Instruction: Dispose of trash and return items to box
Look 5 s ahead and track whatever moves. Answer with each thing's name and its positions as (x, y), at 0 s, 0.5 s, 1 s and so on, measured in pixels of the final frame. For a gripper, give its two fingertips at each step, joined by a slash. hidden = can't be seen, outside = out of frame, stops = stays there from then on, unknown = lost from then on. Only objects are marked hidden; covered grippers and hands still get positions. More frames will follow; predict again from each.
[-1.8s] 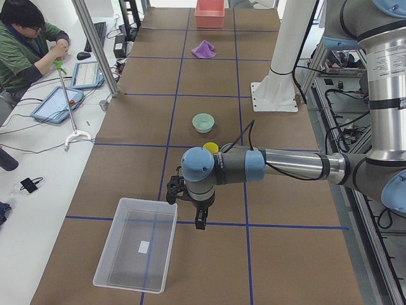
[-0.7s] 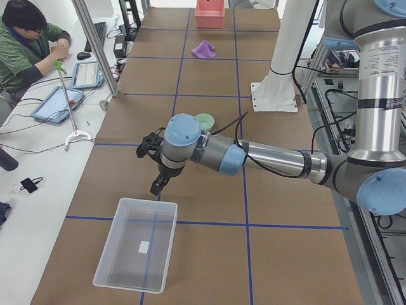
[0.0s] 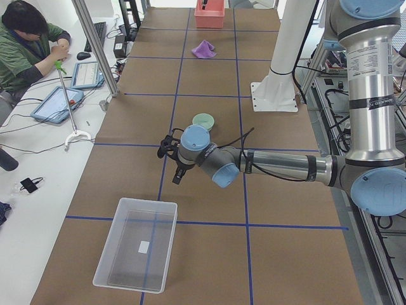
yellow cup: hidden hidden (211, 152) (211, 152) (192, 165) (164, 186) (136, 207) (136, 228) (142, 249) stops
left gripper: (176, 184)/(180, 177) (190, 176)/(193, 169) (204, 168)/(206, 161) (210, 162)/(211, 157) (190, 174)/(192, 169) (159, 194)/(161, 190) (128, 214)/(130, 212) (127, 231)/(130, 228) (131, 247)/(135, 244) (153, 198)/(156, 194) (176, 141)/(178, 136)
right gripper: (203, 10)/(204, 8) (203, 16)/(204, 14) (204, 22)/(204, 20) (205, 26)/(206, 24) (205, 30)/(206, 28) (204, 33)/(205, 31) (203, 36)/(204, 34) (203, 38)/(204, 36) (203, 39)/(204, 37) (204, 41)/(204, 39) (204, 43)/(205, 41)

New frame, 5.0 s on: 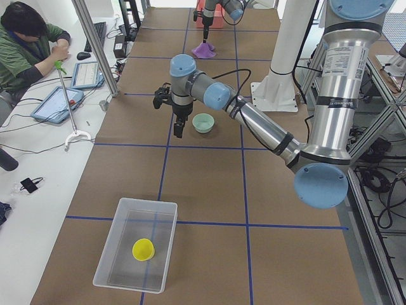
light green bowl: (203, 123) (203, 122) (200, 120) (197, 118) (176, 143) (145, 183) (138, 206) (141, 221) (137, 227) (134, 228) (134, 228)
purple cloth: (204, 50) (204, 50) (204, 50) (204, 50) (204, 50) (204, 50) (204, 50) (204, 50) (204, 51) (203, 49) (199, 42)
left gripper: (178, 137)/(180, 133) (193, 137)/(195, 133) (194, 132)/(195, 128) (194, 127)/(195, 124) (170, 152)/(172, 149) (133, 193)/(136, 190) (123, 216)/(127, 213) (126, 231)/(130, 227) (115, 224)/(121, 218) (114, 215)/(121, 207) (143, 214)/(148, 207)
right gripper: (204, 43)/(205, 41) (204, 44)/(205, 42) (204, 44)/(205, 42) (204, 44)/(205, 42) (204, 45)/(205, 43) (204, 46)/(205, 44) (204, 47)/(206, 45) (205, 47)/(206, 45) (205, 46)/(206, 44) (204, 43)/(205, 41) (201, 35)/(202, 34)

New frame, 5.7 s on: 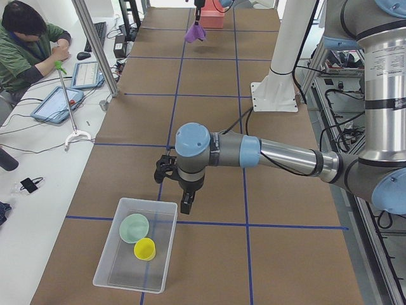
purple cloth: (195, 33) (196, 16) (199, 7) (203, 7) (208, 10) (213, 13) stops
left gripper: (185, 213)/(187, 206) (200, 222)/(202, 215) (206, 224)/(207, 217) (206, 224)/(207, 217) (205, 223)/(207, 216) (205, 223)/(206, 216) (206, 223)/(207, 216) (207, 224)/(208, 217) (207, 225)/(208, 218) stops

